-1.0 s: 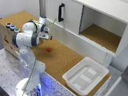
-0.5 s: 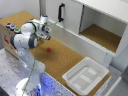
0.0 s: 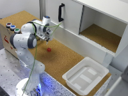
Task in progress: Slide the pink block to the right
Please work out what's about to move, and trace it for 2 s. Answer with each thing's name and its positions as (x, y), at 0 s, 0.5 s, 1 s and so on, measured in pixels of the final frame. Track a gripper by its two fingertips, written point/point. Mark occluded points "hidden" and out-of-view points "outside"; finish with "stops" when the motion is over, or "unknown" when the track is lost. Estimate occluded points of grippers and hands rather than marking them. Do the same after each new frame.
small red block: (49, 50) (49, 50) (49, 50) (49, 50) (52, 52)
gripper: (48, 41)/(42, 38) (48, 44)/(43, 41) (47, 44)/(45, 43) (49, 46)/(49, 46) (52, 48)/(52, 48)

